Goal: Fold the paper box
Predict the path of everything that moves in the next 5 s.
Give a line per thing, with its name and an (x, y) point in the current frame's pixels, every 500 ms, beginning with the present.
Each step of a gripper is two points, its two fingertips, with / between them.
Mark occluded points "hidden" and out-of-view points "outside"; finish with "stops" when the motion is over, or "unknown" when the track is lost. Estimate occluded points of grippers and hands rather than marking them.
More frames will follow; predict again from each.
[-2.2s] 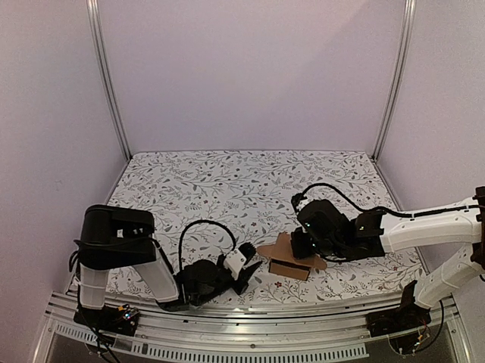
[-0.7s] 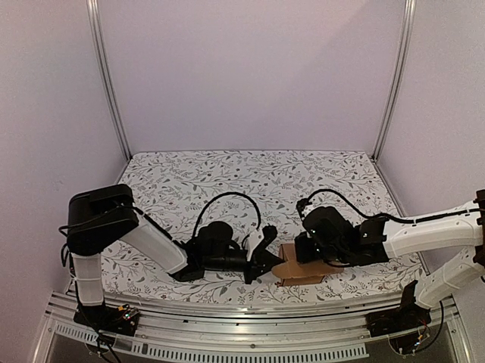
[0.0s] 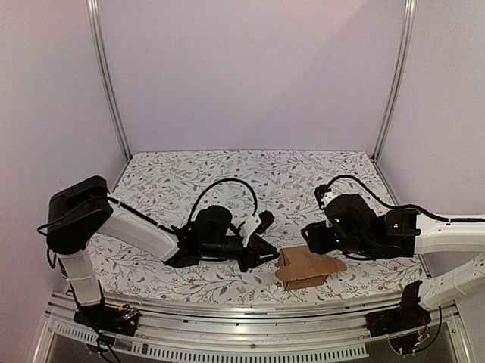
brown paper box: (305, 268) (305, 268) (305, 268) (305, 268) (305, 268) (305, 268) (301, 269) (297, 273) (296, 276) (294, 276) (287, 272)
robot's left gripper: (276, 251)/(278, 255) (279, 246)/(286, 250) (280, 259)/(287, 253) (286, 257)/(291, 249) (285, 260)/(290, 253) (285, 263)/(288, 260) (281, 262)/(284, 259) (276, 260)/(281, 257) (269, 250)/(279, 248) (275, 249)/(286, 249) (267, 261)/(278, 263)
robot's right gripper: (303, 232)/(321, 226) (318, 232)/(338, 232) (312, 248)/(332, 249) (307, 253)/(323, 256) (309, 257)/(319, 259) (309, 259)/(320, 261) (317, 253)/(330, 253) (315, 253)/(329, 253) (316, 261)/(331, 261) (315, 267)/(330, 269) (307, 261)/(317, 264)

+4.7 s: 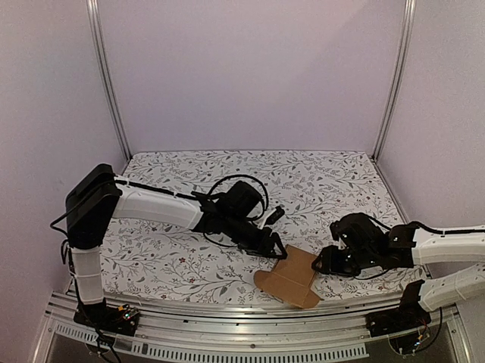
brown paper box: (293, 275) (283, 270) (268, 262) (270, 263) (273, 265) (279, 267) (282, 268) (285, 268) (284, 270) (273, 270) (253, 261)
robot's left gripper: (276, 256)/(286, 257) (260, 261)/(271, 262) (241, 255)/(252, 253) (242, 259)/(255, 250) (252, 257)/(260, 246) (254, 258)/(263, 246) (263, 268)/(272, 255) (266, 269)/(273, 257) (265, 271)/(272, 262) (252, 269)/(259, 259) (235, 261)/(237, 249)
robot's right gripper: (313, 266)/(326, 268) (298, 255)/(308, 257) (285, 248)/(294, 249) (285, 248)/(292, 249) (290, 252)/(296, 252) (298, 254)/(302, 255) (300, 254)/(303, 255) (302, 254)/(305, 255) (303, 255)/(313, 258) (297, 233)/(318, 229) (291, 251)/(302, 217)

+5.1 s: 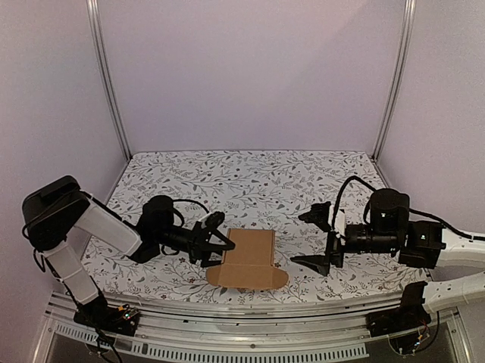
brown paper box: (249, 259) (228, 262) (220, 271) (219, 275) (219, 278) (219, 279) (225, 269) (255, 242) (263, 242) (259, 254) (254, 256)
robot's left gripper: (232, 260)/(233, 248) (215, 259)/(212, 248) (208, 265)/(204, 254) (208, 269)/(204, 258) (208, 272)/(204, 262) (209, 274)/(203, 260) (207, 257)/(202, 248) (195, 208)/(196, 210) (198, 209)/(203, 213) (215, 227)/(230, 239) (218, 233)/(227, 240)
robot's right gripper: (291, 259)/(298, 219) (274, 281)/(275, 240) (262, 280)/(254, 257) (250, 284)/(241, 263) (242, 284)/(233, 268) (239, 284)/(233, 271) (245, 277)/(241, 261) (275, 259)/(280, 233) (285, 249)/(293, 224) (272, 273)/(275, 252) (268, 275)/(270, 254)

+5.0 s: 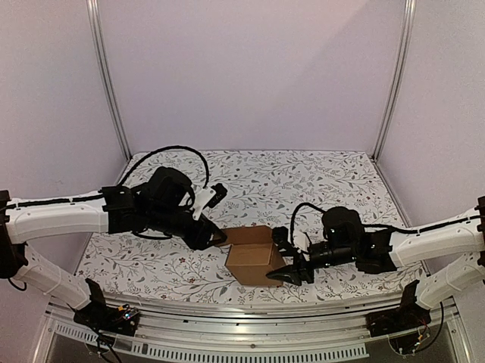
brown paper box: (254, 256) (255, 256) (255, 252) (254, 250) (255, 249) (258, 253) (264, 256) (270, 254) (270, 252) (268, 252) (265, 252)
robot's left gripper: (218, 233)/(226, 240) (223, 238)/(223, 239) (228, 236)/(228, 236) (231, 233)/(231, 233) (232, 233)/(232, 233) (237, 245)/(237, 245) (240, 246)/(240, 246) (247, 244)/(247, 244) (246, 243)/(246, 243) (244, 244)/(244, 244) (242, 244)/(242, 244)
robot's right gripper: (268, 275)/(270, 254) (267, 274)/(270, 253) (265, 269)/(271, 249) (260, 267)/(269, 248) (260, 264)/(270, 246) (260, 264)/(274, 242) (268, 259)/(286, 231) (293, 247)/(312, 225) (296, 252)/(309, 237) (289, 249)/(295, 242) (289, 245)/(289, 244)

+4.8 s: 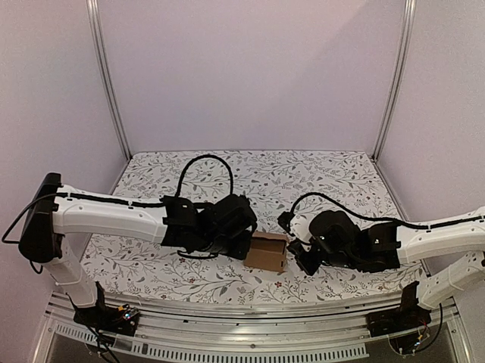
robot's right gripper: (288, 248)/(291, 245) (289, 244)/(290, 244) (289, 245)/(289, 245) (289, 245)/(289, 245) (285, 245)/(286, 245) (282, 240)/(282, 240) (282, 238)/(282, 238) stops

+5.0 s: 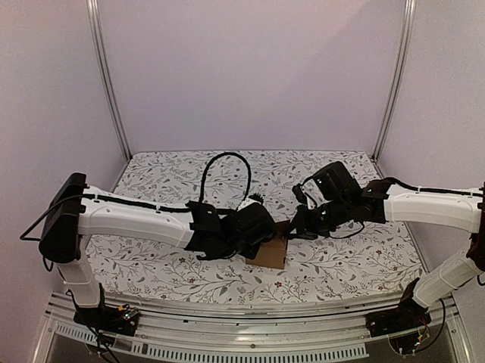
brown paper box: (268, 246) (271, 250) (275, 253) (277, 254) (276, 253) (275, 254) (275, 255) (279, 257) (284, 258) (287, 262) (288, 264)
robot's left gripper: (249, 237)/(249, 237) (253, 239)/(253, 239) (257, 240)/(257, 240) (259, 240)/(259, 240) (258, 240)/(258, 240) (258, 240)/(258, 240) (258, 240)/(258, 240) (261, 242)/(261, 242) (259, 241)/(266, 244) (256, 243)/(270, 249) (257, 244)/(272, 251)
robot's right gripper: (284, 235)/(284, 235) (290, 241)/(290, 241) (296, 245)/(297, 245) (300, 248)/(300, 248) (296, 247)/(296, 247) (295, 255)/(295, 255) (294, 255)/(302, 253) (296, 229)/(304, 227) (284, 229)/(291, 228) (281, 237)/(287, 236) (286, 237)/(292, 235)

